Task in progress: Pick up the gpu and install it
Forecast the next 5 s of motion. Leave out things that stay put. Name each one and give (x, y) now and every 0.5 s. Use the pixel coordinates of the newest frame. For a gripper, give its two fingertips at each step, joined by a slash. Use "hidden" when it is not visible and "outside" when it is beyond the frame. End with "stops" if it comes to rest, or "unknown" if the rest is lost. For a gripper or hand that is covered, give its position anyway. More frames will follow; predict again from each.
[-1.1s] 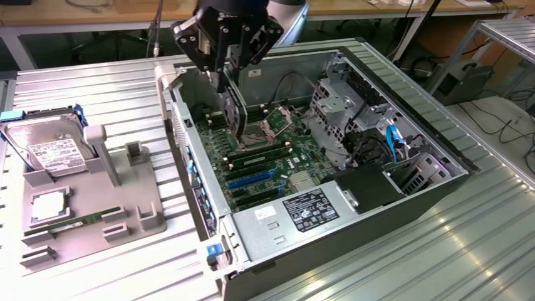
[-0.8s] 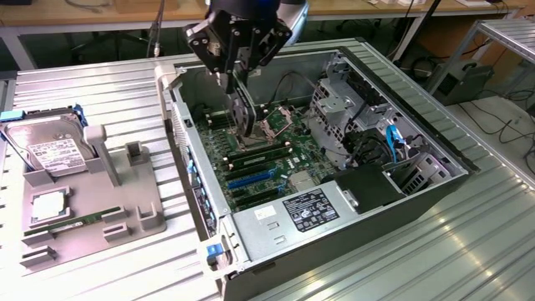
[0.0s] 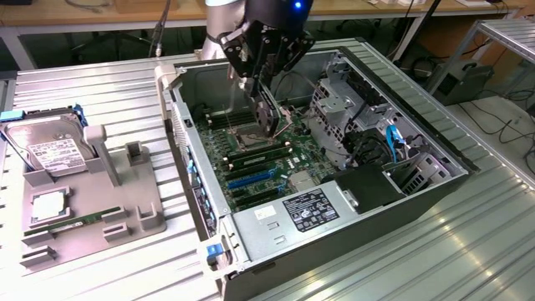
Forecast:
graphics card: (260, 100) (265, 100) (271, 100) (276, 99) (281, 99) stops
gripper: (262, 92)/(252, 93) (276, 93)/(267, 95) (288, 95)/(279, 97) (293, 96)/(284, 97) (293, 96)/(284, 97) (293, 96)/(284, 97) (292, 96)/(284, 98) (291, 96)/(284, 99) stops

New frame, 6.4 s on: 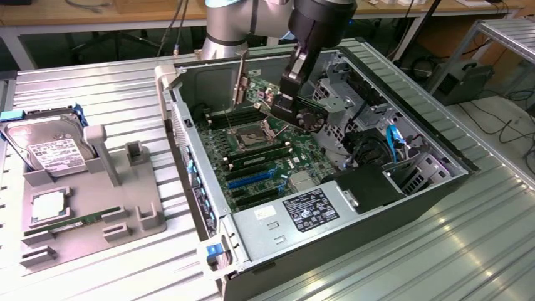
graphics card: (281, 103) (280, 105) (279, 106) (279, 108) (278, 110) (277, 114) (276, 117) (276, 120) (275, 122) (274, 125) (273, 130)
gripper: (290, 101)/(287, 106) (289, 102)/(287, 108) (289, 103)/(288, 109) (288, 104)/(288, 111) (287, 106)/(288, 113) (286, 108)/(288, 115) (285, 111)/(288, 118) (284, 114)/(287, 121) (283, 116)/(287, 123) (283, 119)/(287, 125) (283, 124)/(287, 130)

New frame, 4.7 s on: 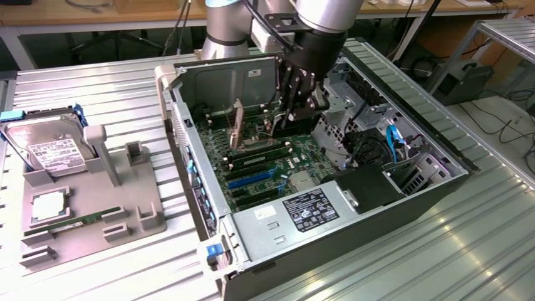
graphics card: (274, 125) (271, 133) (267, 139) (262, 145) (257, 148) (253, 151) (251, 154) (249, 157) (249, 161) (249, 164) (249, 167)
gripper: (284, 120)/(288, 127) (282, 126)/(286, 133) (278, 131)/(282, 138) (272, 136)/(276, 143) (264, 142)/(268, 149) (261, 145)/(265, 152) (260, 149)/(264, 156) (258, 152)/(261, 160) (257, 156)/(261, 163) stops

